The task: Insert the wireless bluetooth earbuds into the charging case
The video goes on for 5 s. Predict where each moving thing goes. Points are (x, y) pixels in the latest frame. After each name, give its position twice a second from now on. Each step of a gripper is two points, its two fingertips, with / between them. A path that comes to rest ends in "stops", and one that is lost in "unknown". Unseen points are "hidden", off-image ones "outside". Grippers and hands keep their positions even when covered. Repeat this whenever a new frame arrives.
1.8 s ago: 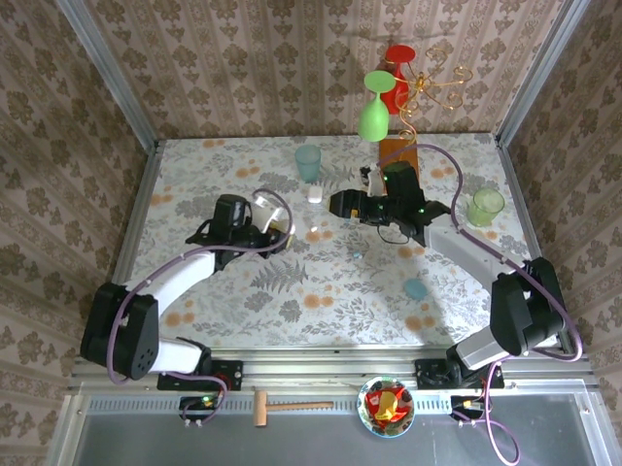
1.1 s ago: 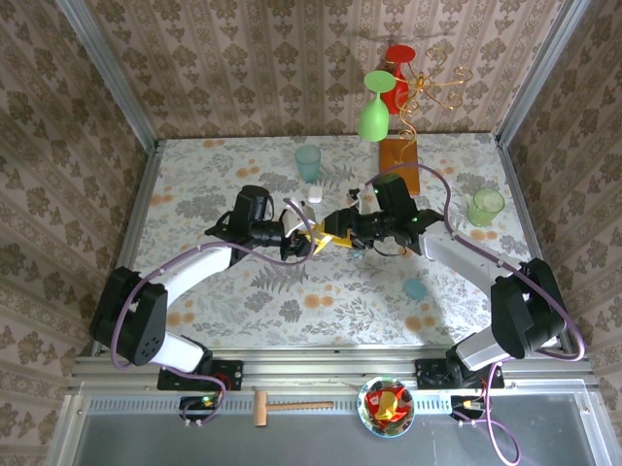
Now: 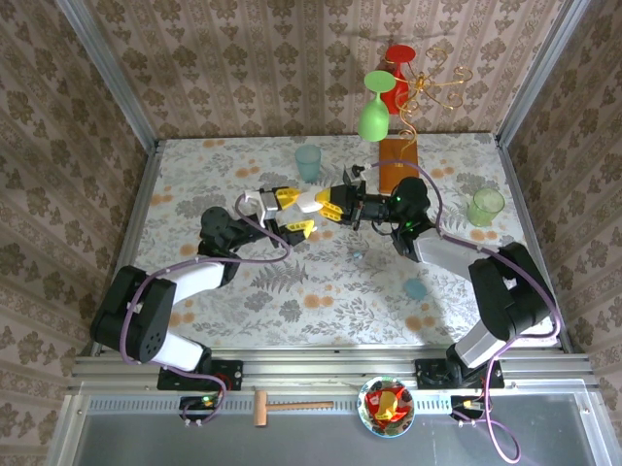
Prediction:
white charging case: (309, 202) (309, 200) (310, 202) (311, 204) (310, 211) (311, 222) (311, 225) stops
robot's left gripper: (303, 196)/(312, 220) (311, 195)/(316, 212) (314, 197)/(319, 212) (315, 201)/(319, 213) (315, 207)/(317, 219) (317, 223)/(317, 235) (317, 226)/(318, 238) (318, 227)/(318, 238) (318, 231)/(318, 243) stops
robot's right gripper: (316, 200)/(316, 204) (317, 199)/(316, 203) (316, 199)/(316, 204) (317, 199)/(315, 207) (332, 199)/(334, 208) (321, 236)/(332, 212) (318, 233)/(329, 210) (319, 229)/(330, 207) (321, 213)/(334, 194) (319, 209)/(332, 191) (316, 217)/(327, 196)

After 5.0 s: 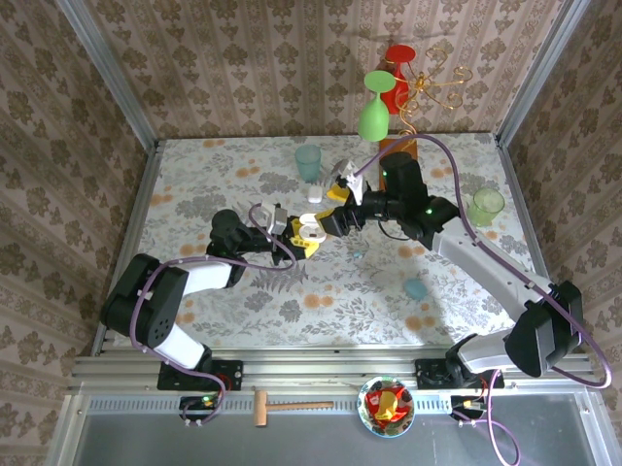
white charging case: (312, 229) (294, 216) (278, 209) (273, 207) (274, 207) (274, 208) (273, 206) (267, 203) (255, 199) (253, 198) (259, 200)
white earbud: hidden (314, 229) (314, 229) (314, 229) (314, 231) (314, 233) (308, 235) (302, 236) (301, 238) (297, 240) (305, 229)
robot's left gripper: (318, 232)/(318, 243) (300, 218)/(302, 228) (283, 211)/(288, 220) (278, 208)/(284, 218) (278, 208)/(284, 218) (278, 209)/(284, 219) (278, 208)/(284, 218) (270, 203)/(277, 212) (257, 199)/(265, 207) stops
robot's right gripper: (316, 217)/(327, 195) (319, 223)/(331, 204) (319, 201)/(336, 194) (321, 219)/(333, 217) (306, 217)/(313, 217) (314, 223)/(316, 223) (328, 235)/(333, 234) (303, 225)/(315, 222) (297, 232)/(305, 228) (296, 234)/(301, 232) (306, 234)/(308, 233)

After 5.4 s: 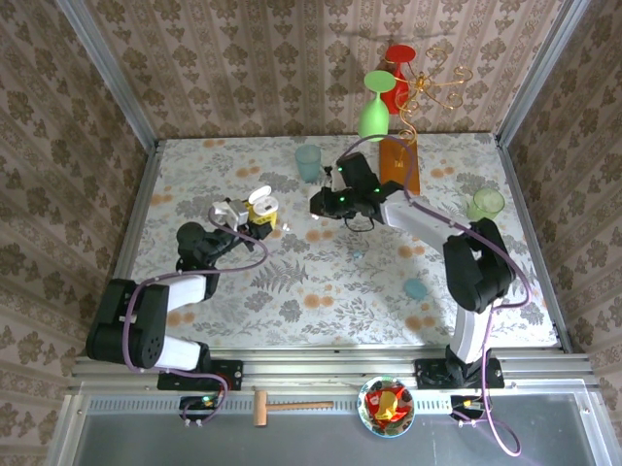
white charging case: (264, 202) (273, 203) (280, 205) (284, 206) (285, 205) (285, 203) (286, 203) (287, 203) (284, 201) (265, 191) (238, 179)
white earbud: (315, 217) (309, 212) (303, 203) (291, 205) (283, 208) (283, 209) (283, 210) hidden (267, 282) (261, 282) (261, 282)
robot's left gripper: (267, 203)/(275, 212) (276, 203)/(283, 213) (283, 206)/(289, 216) (288, 205)/(295, 215) (290, 204)/(296, 214) (290, 202)/(297, 212) (292, 204)/(299, 214) (292, 204)/(299, 214) (290, 202)/(297, 211) (267, 192)/(276, 199) (239, 181)/(249, 186)
robot's right gripper: (310, 209)/(313, 210) (307, 203)/(308, 205) (306, 190)/(307, 192) (284, 197)/(285, 198) (281, 200)/(283, 201) (280, 200)/(283, 200) (282, 200)/(286, 201) (281, 200)/(286, 200) (276, 210)/(287, 207) (292, 223)/(304, 218) (280, 262)/(291, 265)

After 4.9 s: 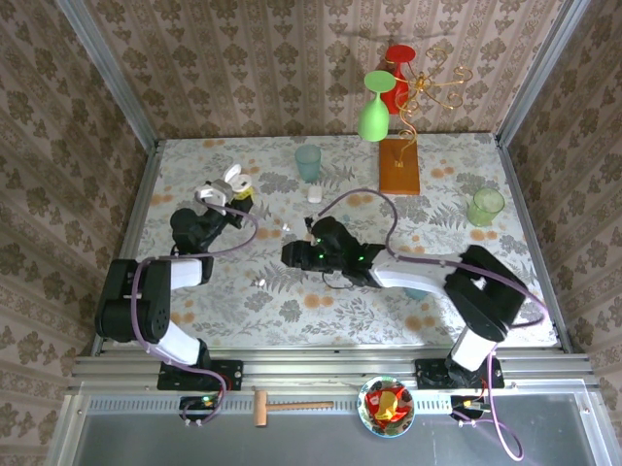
white charging case: (238, 180) (236, 179) (235, 178) (233, 178) (233, 178) (233, 178) (232, 177) (226, 176) (220, 176) (215, 175) (215, 175)
robot's left gripper: (241, 182)/(250, 187) (236, 179)/(246, 184) (235, 179)/(245, 185) (235, 179)/(245, 185) (235, 179)/(245, 185) (236, 180)/(246, 185) (236, 180)/(246, 186) (236, 180)/(246, 186) (225, 177)/(236, 183) (216, 176)/(227, 181) (216, 176)/(227, 181)
robot's right gripper: (283, 255)/(295, 256) (261, 281)/(269, 285) (254, 279)/(262, 284) (256, 281)/(264, 286) (254, 276)/(261, 281) (252, 272)/(259, 277) (253, 272)/(258, 275) (265, 268)/(273, 270) (244, 265)/(255, 262) (246, 270)/(255, 266) (248, 273)/(254, 269)

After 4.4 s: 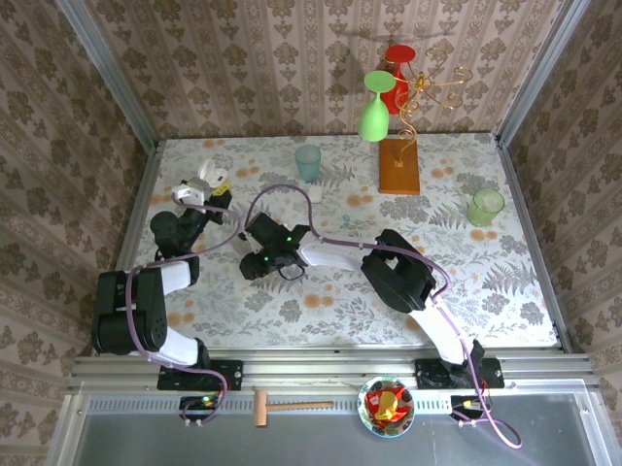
white charging case: (215, 175) (215, 175) (215, 175) (230, 180) (245, 185) (259, 190) (267, 195) (274, 200) (280, 204) (279, 203) (273, 200)
robot's left gripper: (216, 176)/(227, 181) (216, 176)/(227, 181) (216, 177)/(227, 181) (217, 177)/(227, 181) (227, 179)/(237, 184) (267, 194)/(275, 203) (283, 203)/(289, 213) (284, 204)/(290, 214) (283, 203)/(290, 213) (283, 204)/(290, 213) (274, 199)/(281, 209)
robot's right gripper: (247, 271)/(257, 266) (247, 273)/(254, 268) (250, 273)/(254, 270) (248, 271)/(251, 269) (273, 261)/(276, 259) (290, 214)/(294, 213) (279, 203)/(282, 201) (274, 204)/(277, 203) (278, 206)/(281, 204) (273, 209)/(281, 205) (294, 210)/(307, 205)

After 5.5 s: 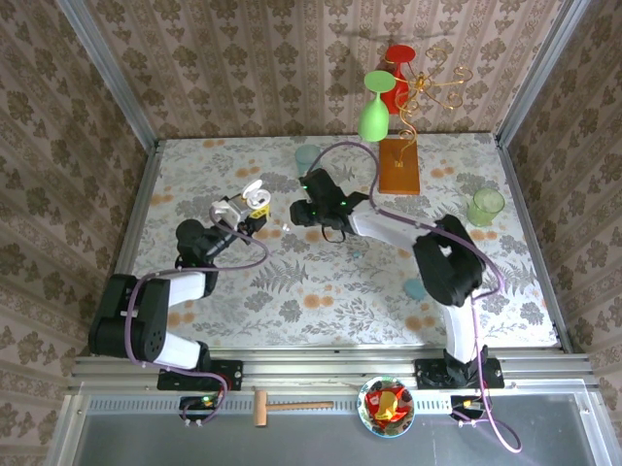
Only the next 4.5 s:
white charging case: (257, 195) (240, 191) (233, 190) (229, 188) (227, 189) (234, 191) (247, 196) stops
white earbud: (255, 200) (239, 196) (233, 194) (229, 192) (227, 193) (233, 195) (245, 200) stops
robot's left gripper: (259, 195)/(267, 204) (242, 192)/(252, 199) (235, 190)/(246, 197) (229, 190)/(240, 195) (227, 189)/(238, 195) (232, 191)/(242, 197) (253, 198)/(262, 206) (249, 197)/(258, 204) stops
robot's right gripper: (296, 212)/(308, 211) (285, 222)/(295, 219) (278, 221)/(286, 217) (281, 227)/(289, 223) (283, 227)/(288, 224) (311, 249)/(315, 247) (337, 273)/(343, 270) (333, 269)/(344, 263) (338, 270)/(344, 265) (339, 273)/(344, 269)

